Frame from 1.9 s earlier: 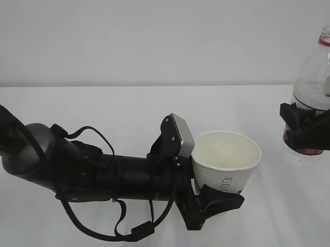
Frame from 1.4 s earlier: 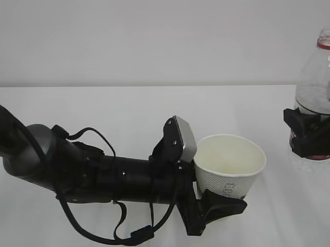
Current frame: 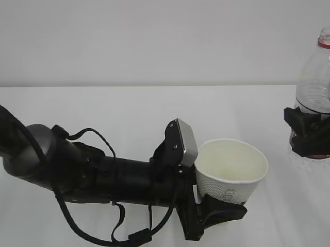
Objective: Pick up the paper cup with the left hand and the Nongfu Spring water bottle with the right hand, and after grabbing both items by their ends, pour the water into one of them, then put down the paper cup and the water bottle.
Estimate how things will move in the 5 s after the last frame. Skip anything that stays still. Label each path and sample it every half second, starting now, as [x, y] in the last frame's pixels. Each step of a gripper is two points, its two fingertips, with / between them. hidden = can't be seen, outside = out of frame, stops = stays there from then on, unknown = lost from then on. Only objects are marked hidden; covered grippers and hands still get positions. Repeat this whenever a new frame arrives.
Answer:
white paper cup: [228, 179] [229, 180] [230, 181] [236, 183] [242, 171] [242, 171] [242, 169] [241, 165] stops
clear plastic water bottle with red neck ring: [317, 105] [317, 100] [316, 98] [315, 98] [313, 96] [312, 96] [311, 88] [311, 85] [307, 89] [305, 91] [304, 91]
robot's left gripper: [237, 189]/[249, 218] [238, 191]/[249, 221] [239, 193]/[250, 223] [245, 195]/[257, 225] [249, 182]/[262, 211] [249, 182]/[262, 211] [248, 180]/[262, 209] [248, 176]/[263, 202] stops
robot's right gripper: [288, 114]/[317, 104] [291, 106]/[319, 91] [291, 108]/[319, 88] [292, 109]/[318, 87] [293, 110]/[317, 86] [294, 111]/[316, 84] [299, 95]/[323, 67] [300, 95]/[323, 67] [295, 100]/[314, 71] [296, 96]/[314, 67] [298, 94]/[314, 64]

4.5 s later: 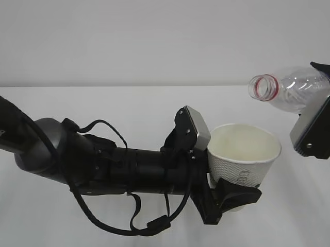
robot's right gripper: [297, 96]/[314, 66] [298, 94]/[314, 64] [299, 94]/[313, 64] [300, 93]/[314, 62] [302, 89]/[317, 58] [303, 89]/[316, 58] [303, 89]/[316, 58] [303, 89]/[316, 58] [303, 89]/[316, 58] [304, 89]/[317, 58] [305, 87]/[319, 57]

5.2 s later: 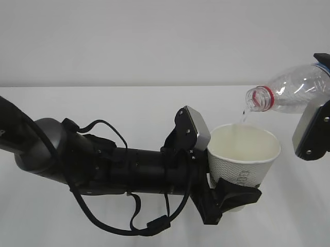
white paper cup: [241, 164] [241, 164] [241, 164] [241, 163] [240, 162] [239, 161] [239, 160] stops
robot's left gripper: [249, 175]/[264, 202] [249, 175]/[264, 202] [249, 175]/[264, 202] [249, 175]/[264, 202] [248, 172]/[264, 197] [246, 172]/[262, 197] [245, 168]/[261, 193] stops

